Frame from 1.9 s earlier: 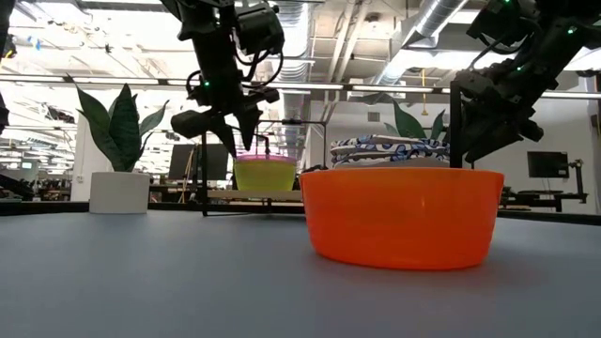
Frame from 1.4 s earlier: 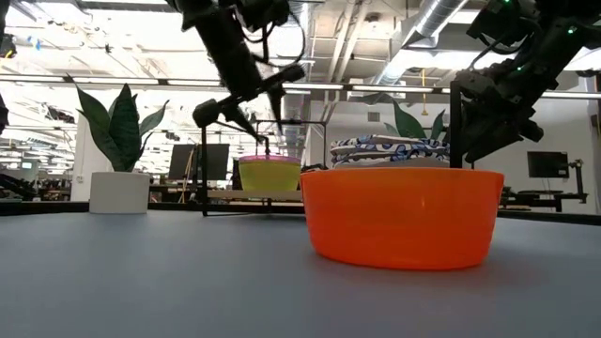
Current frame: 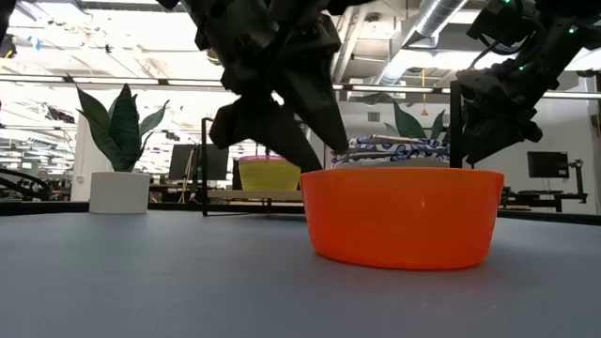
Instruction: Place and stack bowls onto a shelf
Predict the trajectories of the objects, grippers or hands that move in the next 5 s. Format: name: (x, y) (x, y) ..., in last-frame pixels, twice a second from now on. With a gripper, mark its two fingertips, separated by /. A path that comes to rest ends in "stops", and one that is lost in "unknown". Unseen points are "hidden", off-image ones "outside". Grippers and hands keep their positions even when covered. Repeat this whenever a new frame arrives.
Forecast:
purple bowl: (269, 169) (269, 169) (269, 169) (269, 169) (269, 169) (269, 169) (269, 169) (269, 170) (269, 170) (255, 170) (230, 170)
orange bowl: (402, 218) (373, 179) (345, 140) (316, 101) (298, 105) (282, 124) (275, 137) (273, 149) (270, 160) (255, 164) (230, 164)
yellow-green bowl: (269, 175) (269, 175) (269, 175) (269, 175) (269, 175) (269, 175) (269, 175) (269, 175) (269, 175) (255, 175) (230, 175)
black-framed wooden shelf: (332, 175) (332, 175) (332, 175) (332, 175) (332, 175) (332, 175) (332, 175) (332, 175) (332, 175) (317, 175) (290, 175)
white dish with patterned cloths: (391, 163) (391, 163) (391, 163) (391, 163) (391, 163) (391, 163) (391, 163) (391, 163) (391, 163) (370, 163) (334, 163)
robot's left gripper: (320, 169)/(342, 150) (301, 216)/(319, 208) (296, 213)/(296, 213) (282, 125)/(282, 125) (272, 119)/(272, 119) (254, 137)/(254, 137) (251, 140)/(251, 140) (247, 142)/(250, 140) (242, 144)/(252, 139) (279, 119)/(290, 111) (273, 38)/(281, 26)
robot's right gripper: (459, 155)/(468, 161) (459, 155)/(468, 162) (459, 155)/(468, 162) (459, 154)/(468, 162) (458, 154)/(467, 161) (458, 154)/(467, 161) (458, 154)/(467, 161) (458, 154)/(467, 161) (458, 154)/(467, 161) (454, 152)/(464, 159) (413, 91)/(420, 105)

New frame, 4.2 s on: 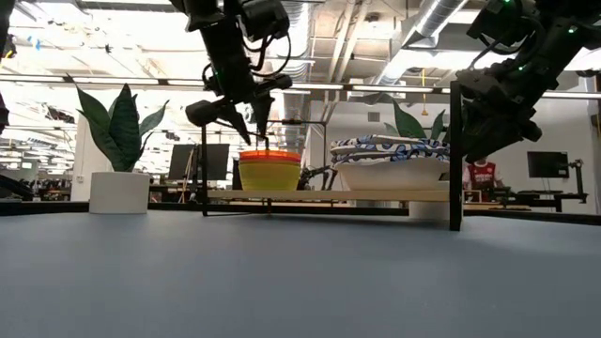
purple bowl: (269, 170) (245, 170) (221, 170) stops
orange bowl: (269, 164) (245, 164) (221, 164) stops
yellow-green bowl: (269, 175) (245, 175) (220, 175) stops
black-framed wooden shelf: (332, 175) (306, 175) (280, 175) stops
white dish with patterned cloths: (391, 163) (355, 163) (320, 163) stops
robot's left gripper: (251, 143)/(262, 138) (285, 82)/(295, 72) (268, 37)/(276, 26) (273, 17)/(278, 6) (260, 16)/(261, 3) (235, 52)/(234, 37) (213, 25)/(208, 7) (177, 55)/(173, 40) (163, 91)/(159, 76) (148, 104)/(139, 91) (144, 105)/(134, 92)
robot's right gripper: (458, 154)/(467, 161) (436, 134)/(445, 144) (417, 99)/(424, 112) outside/(427, 8) outside (493, 18)/(483, 37) outside/(494, 1) (484, 30)/(477, 48) (469, 68)/(464, 86) (468, 89)/(464, 106) (468, 90)/(464, 107)

